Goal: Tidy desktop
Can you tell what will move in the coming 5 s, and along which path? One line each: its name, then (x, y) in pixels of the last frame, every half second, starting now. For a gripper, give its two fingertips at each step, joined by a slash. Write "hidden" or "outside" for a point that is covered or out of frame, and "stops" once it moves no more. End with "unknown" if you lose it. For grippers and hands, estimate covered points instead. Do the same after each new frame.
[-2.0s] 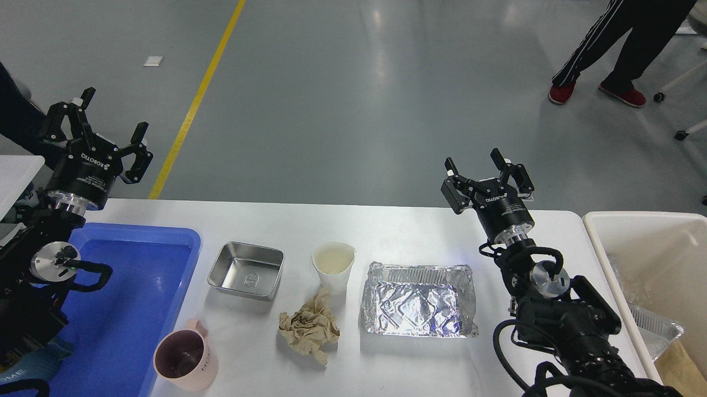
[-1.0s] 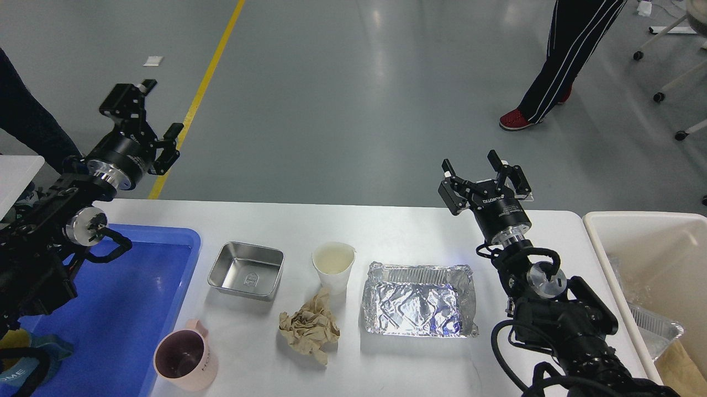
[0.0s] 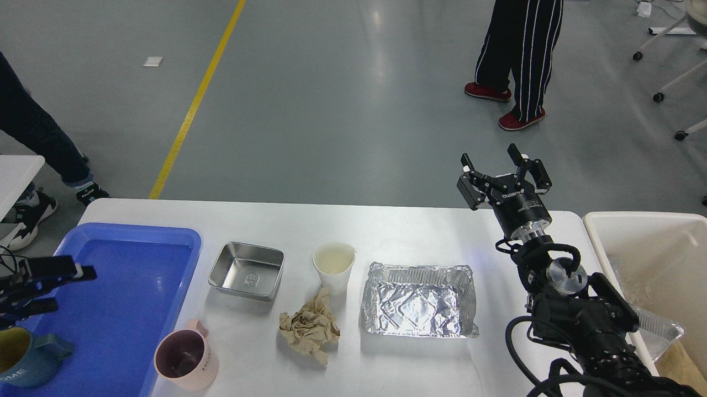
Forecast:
pink HOME mug: (186, 357) (186, 357) (186, 357) (186, 357) (186, 357) (186, 357) (186, 357) (185, 358) (182, 362) (179, 363) (179, 294)
robot's left gripper: (88, 283)/(50, 312) outside (45, 297)/outside (127, 326)/(81, 330) (165, 331)/(123, 333) (158, 345)/(116, 346) (177, 351)/(138, 350) (174, 356)/(154, 354) (160, 356)/(158, 356) (157, 355)/(157, 355) (155, 291)/(155, 291)
robot's right gripper: (508, 141)/(465, 150) (520, 136)/(476, 146) (524, 141)/(480, 151) (535, 148)/(490, 157) (535, 150)/(491, 159) (535, 153)/(491, 162) (536, 156)/(492, 165) (541, 158)/(496, 168) (541, 161)/(496, 170) (541, 161)/(496, 170) (550, 158)/(505, 167)

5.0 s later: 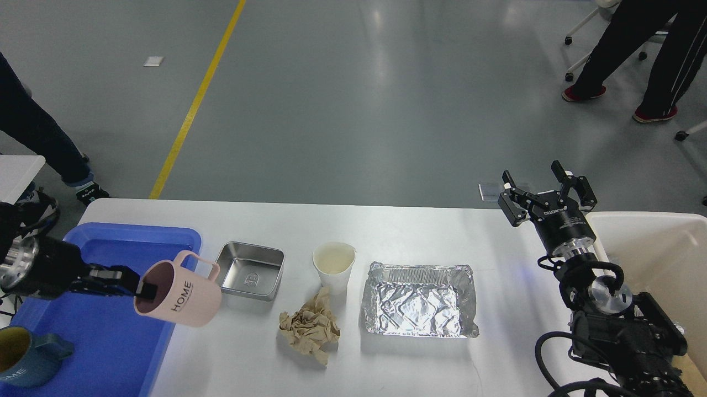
pink HOME mug: (179, 291) (142, 201) (57, 324) (63, 363) (92, 360) (94, 366) stops
robot's left gripper: (156, 286)/(156, 286) (115, 223)/(115, 223) (23, 333)/(23, 333) (33, 360)/(33, 360) (71, 357)/(60, 357) (94, 342)/(52, 347) (61, 249)/(24, 275) (13, 146)/(9, 188) outside outside (102, 226)/(61, 241)

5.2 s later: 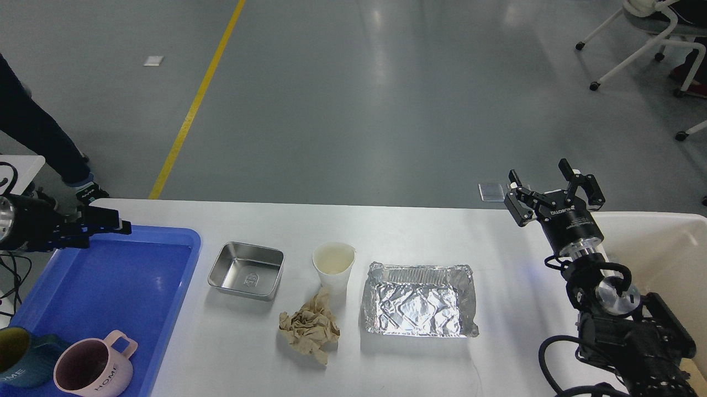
small stainless steel tray: (246, 270) (246, 270) (246, 270) (246, 270) (248, 270) (251, 268) (216, 248) (141, 169) (92, 171) (56, 197) (66, 238)
robot's left gripper: (136, 226)/(97, 238) (201, 244)/(164, 251) (227, 253)/(191, 259) (235, 265)/(199, 270) (231, 279)/(217, 280) (232, 278)/(232, 278) (194, 268)/(194, 268) (117, 187)/(117, 187) (60, 159)/(60, 160) (28, 243)/(28, 243) (39, 260)/(39, 260)

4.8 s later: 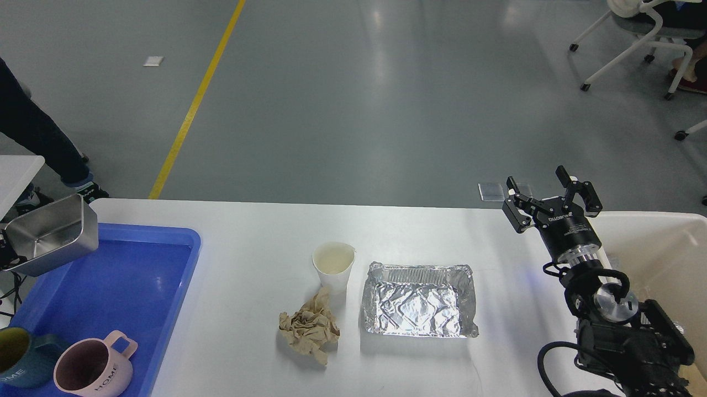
small stainless steel tray: (51, 235) (95, 245) (94, 255) (104, 257) (110, 258) (126, 269) (121, 277) stops
robot's left gripper: (23, 261)/(23, 262) (70, 264)/(70, 264) (67, 274)/(64, 275) (91, 267)/(56, 277) (101, 269)/(56, 281) (117, 279)/(74, 290) (111, 288)/(67, 299) (112, 283)/(68, 295) (57, 189)/(16, 213) (80, 45)/(80, 90) (130, 50)/(169, 89)
robot's right gripper: (555, 163)/(510, 173) (551, 163)/(506, 174) (547, 164)/(502, 174) (547, 164)/(502, 174) (546, 165)/(501, 174) (547, 165)/(502, 175) (545, 165)/(501, 175) (546, 165)/(502, 175) (548, 161)/(503, 172) (547, 157)/(502, 168) (539, 159)/(495, 172)

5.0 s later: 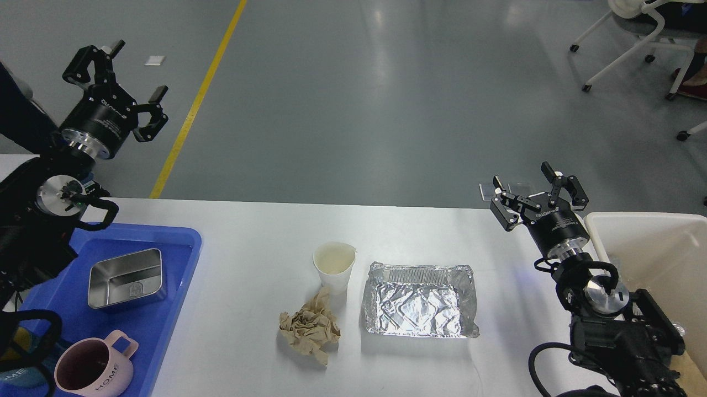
robot's left gripper: (130, 50)/(169, 89) (152, 94)/(197, 119) (164, 117)/(207, 141) (167, 117)/(207, 143) (126, 108)/(171, 134) (129, 124)/(171, 152) (137, 125)/(178, 153) (135, 123)/(175, 152) (144, 127)/(183, 156) stops
robot's right gripper: (539, 159)/(495, 172) (537, 158)/(493, 170) (508, 167)/(468, 184) (521, 175)/(489, 207) (540, 187)/(536, 230) (598, 240)/(632, 273) (586, 248)/(617, 280) (629, 277)/(680, 295) (663, 252)/outside (636, 245)/(687, 258) (607, 212)/(648, 233)

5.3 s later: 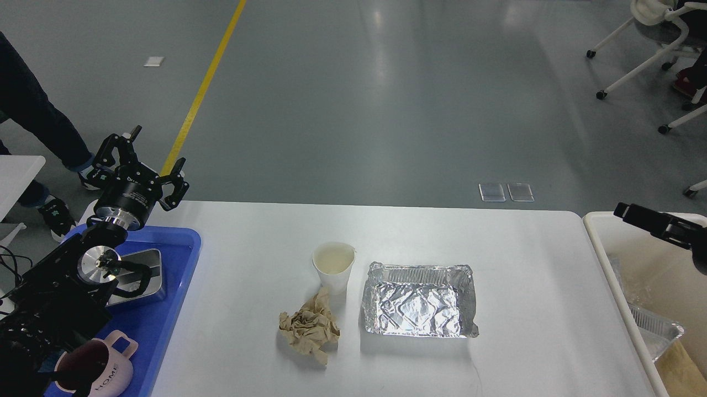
robot's left gripper: (143, 128)/(182, 157) (139, 123)/(178, 152) (139, 122)/(178, 151) (136, 126)/(175, 155) (138, 130)/(176, 159) (147, 133)/(182, 164) (149, 137)/(182, 169) (147, 138)/(180, 170) (137, 141)/(169, 173) (141, 145)/(172, 178) (137, 146)/(168, 179)
robot's right gripper: (620, 199)/(665, 217) (641, 204)/(684, 230) (682, 271)/outside (682, 272)/outside (686, 265)/outside (638, 297)/(687, 288) (610, 288)/(653, 295) (544, 294)/(584, 299) (494, 295)/(532, 299) (468, 290)/(506, 293) (442, 298)/(479, 302)

